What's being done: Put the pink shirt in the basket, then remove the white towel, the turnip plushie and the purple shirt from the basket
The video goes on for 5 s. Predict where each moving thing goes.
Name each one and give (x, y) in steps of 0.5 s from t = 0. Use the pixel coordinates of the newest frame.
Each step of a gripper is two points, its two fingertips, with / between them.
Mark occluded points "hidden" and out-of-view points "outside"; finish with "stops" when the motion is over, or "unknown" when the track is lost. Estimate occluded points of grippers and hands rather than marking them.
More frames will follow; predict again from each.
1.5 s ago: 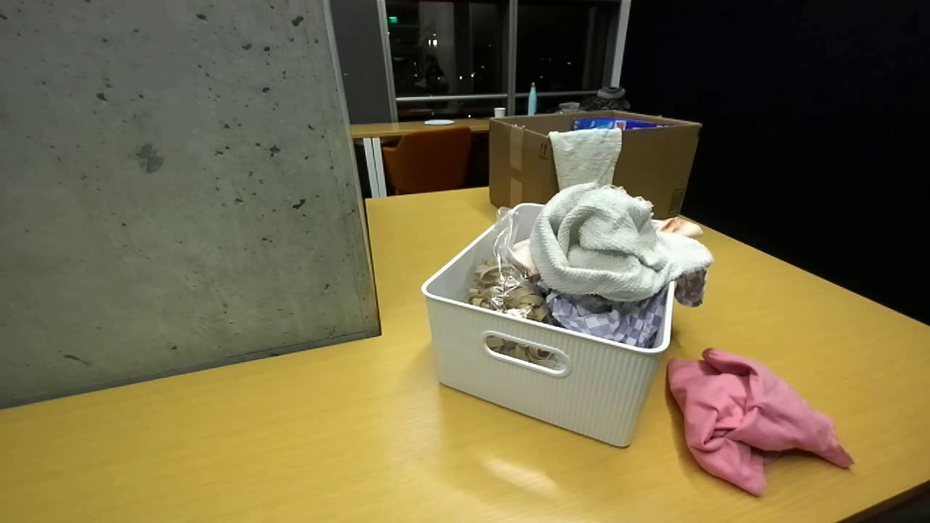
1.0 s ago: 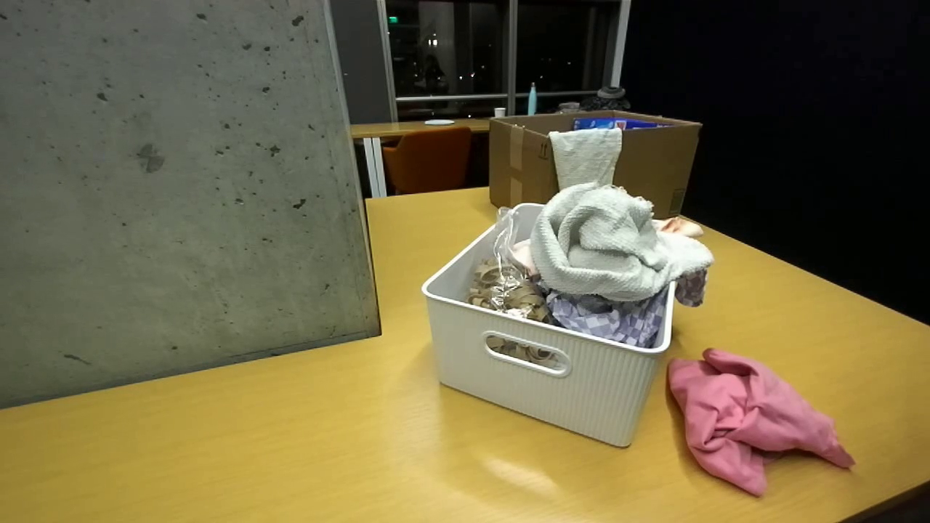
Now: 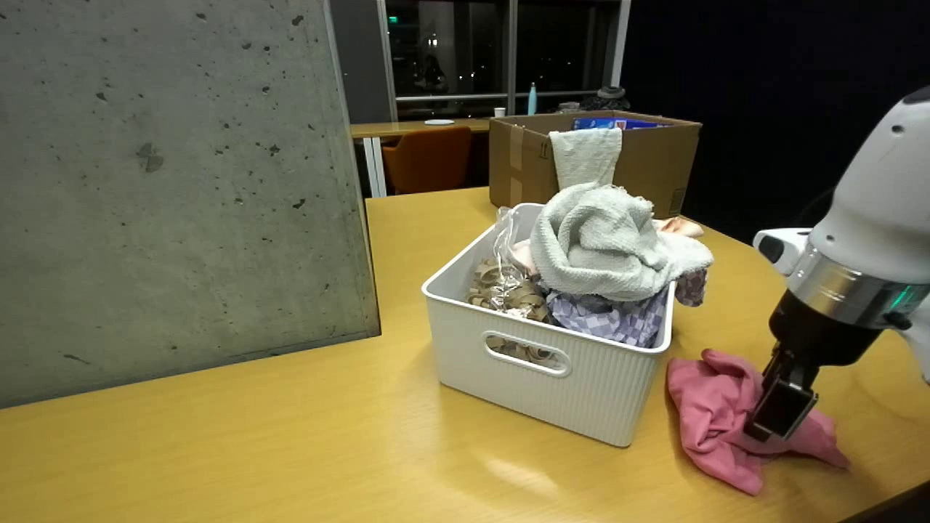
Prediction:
pink shirt: (750, 418) (734, 427) (729, 402) (703, 304) (676, 206) (625, 220) (585, 266) (558, 296) stops
gripper: (768, 384)/(754, 433) (728, 426)/(722, 452) (725, 387)/(723, 391) (726, 287)/(724, 292) (679, 178)/(676, 182) (594, 152)/(592, 155) (546, 191)/(532, 214) (610, 134)/(580, 175) (644, 179)/(616, 216) (656, 225)/(636, 254) (653, 239)/(642, 256)

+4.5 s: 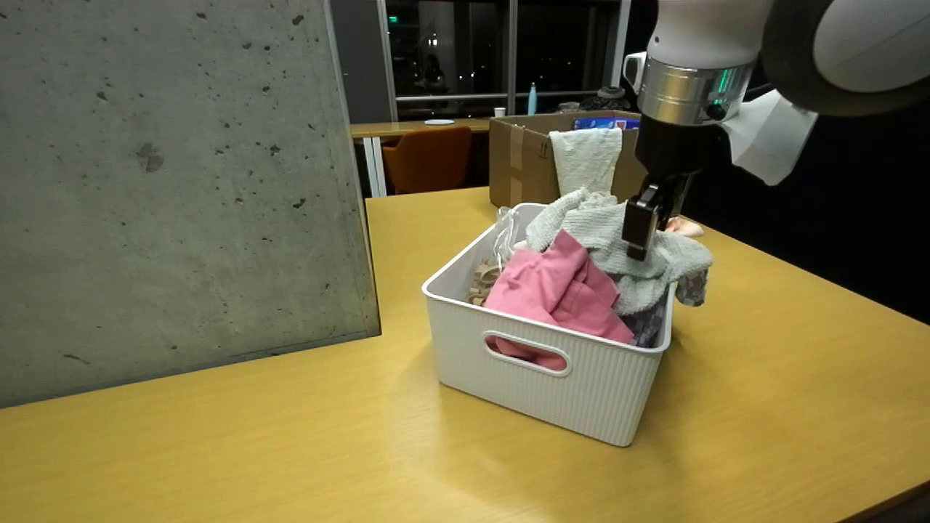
white towel: (619, 248) (619, 248) (619, 248) (619, 248) (619, 249) (627, 241) (659, 210) (732, 158) (797, 149) (812, 242) (827, 334)
gripper: (656, 227)/(637, 255) (653, 237)/(641, 256) (659, 198)/(634, 235) (650, 200)/(627, 237) (633, 223)/(624, 240) (634, 237)/(633, 240) (724, 161)/(723, 163) (807, 73)/(805, 75) (897, 54)/(895, 55) (914, 129)/(908, 131) (867, 165)/(843, 177)

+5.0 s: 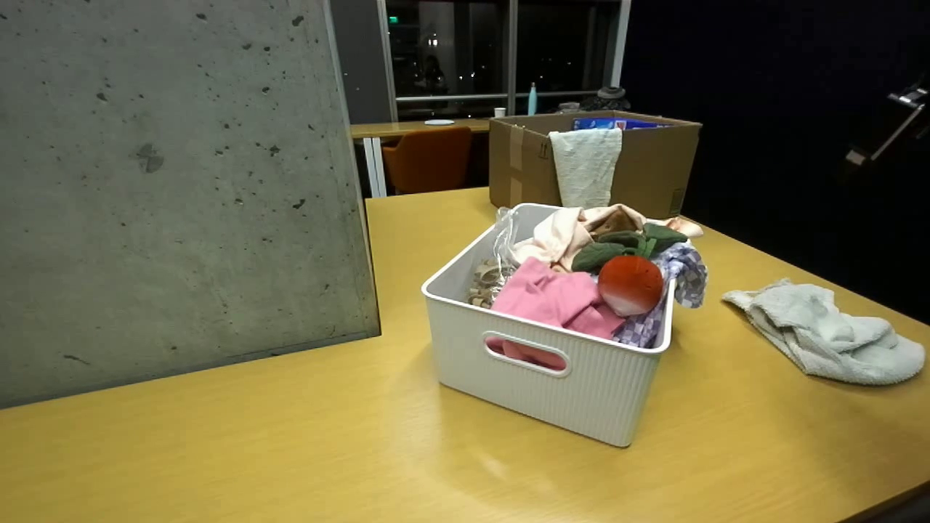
turnip plushie: (629, 270) (629, 270) (629, 270) (628, 271) (625, 272) (626, 277) (627, 276) (638, 255) (702, 220) (761, 231) (779, 269)
gripper: (867, 165)/(843, 177) (791, 193)/(760, 211) (713, 222)/(683, 241) (661, 235)/(631, 256) (649, 236)/(619, 257) (651, 246)/(627, 263) (644, 256)/(637, 262) (660, 232)/(659, 233) (713, 187)/(712, 188) (793, 180)/(791, 181) (793, 248)/(792, 249)

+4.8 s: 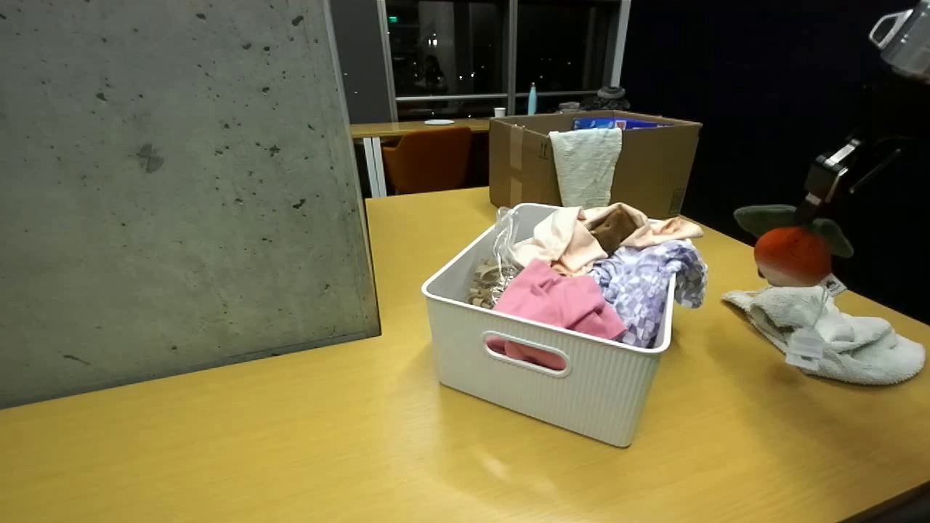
pink shirt: (557, 308) (557, 308) (557, 308) (557, 308) (557, 308) (557, 308) (557, 308) (559, 307) (575, 315) (590, 324) (583, 332)
turnip plushie: (793, 248) (759, 299) (724, 351) (719, 357) (719, 357) (719, 357) (719, 357) (719, 357) (724, 359) stops
purple checkered shirt: (638, 295) (638, 295) (638, 295) (638, 295) (638, 295) (638, 295) (644, 289) (661, 252) (711, 210) (767, 174) (809, 166)
white plastic basket: (549, 328) (549, 328) (549, 328) (549, 328) (549, 328) (549, 328) (549, 328) (549, 328) (561, 331) (573, 333) (573, 333)
peach garment: (599, 237) (599, 237) (599, 237) (599, 237) (599, 237) (599, 237) (599, 237) (595, 230) (603, 223) (613, 219) (617, 222)
clear bag of wooden pieces: (507, 289) (507, 289) (507, 289) (507, 289) (507, 289) (507, 289) (507, 289) (507, 289) (519, 289) (530, 289) (530, 289)
gripper: (805, 218)/(803, 219) (765, 288)/(764, 289) (748, 288)/(735, 298) (731, 228)/(701, 247) (694, 230)/(662, 251) (676, 251)/(652, 267) (665, 256)/(659, 260) (688, 198)/(684, 200) (792, 98)/(787, 99) outside outside

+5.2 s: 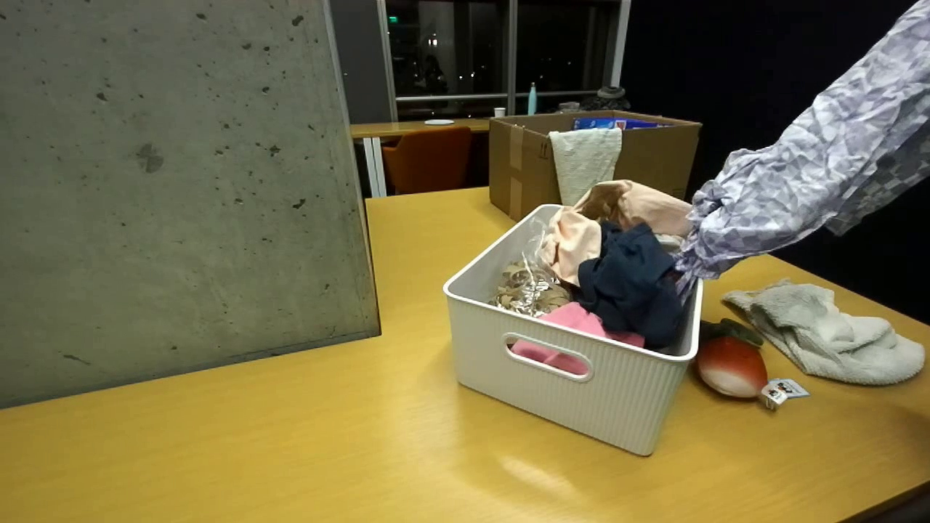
purple checkered shirt: (825, 163) (832, 222) (828, 269) (819, 311) (809, 353) (815, 379) stops
gripper: outside outside outside outside (864, 337)/(854, 344) (832, 292)/(799, 311) (825, 310)/(784, 334) (815, 321)/(777, 344) (774, 356)/(739, 380) (759, 365)/(738, 379) (752, 358)/(748, 361)

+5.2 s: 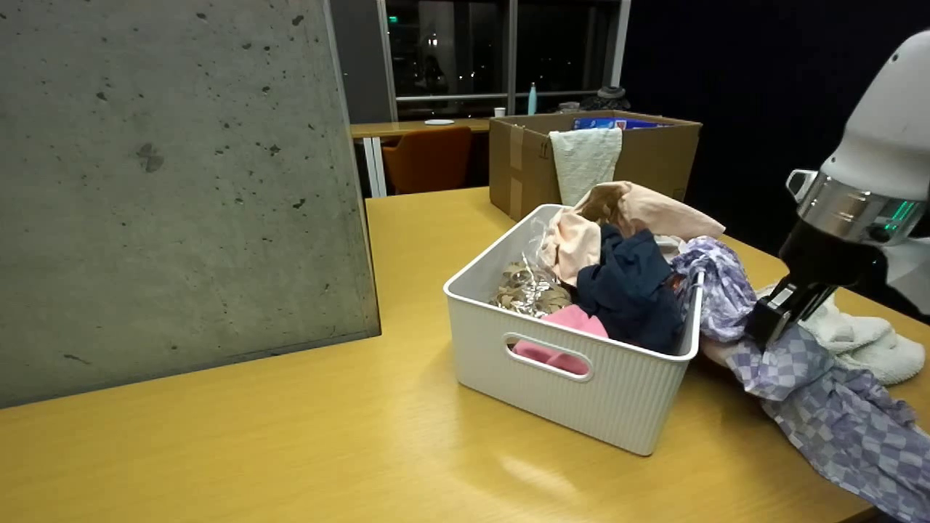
turnip plushie: (737, 336) (789, 291) (813, 244) (840, 223) (899, 166) hidden hidden hidden hidden hidden (804, 381)
purple checkered shirt: (811, 381) (837, 338) (848, 289) (862, 266) (889, 209) (905, 185) (915, 225) (912, 306) (894, 342) (873, 366) (852, 389)
gripper: (765, 343)/(760, 346) (815, 273)/(809, 276) (868, 189)/(863, 191) (902, 168)/(899, 169) outside outside outside outside outside (881, 330)/(876, 331) (844, 354)/(838, 356)

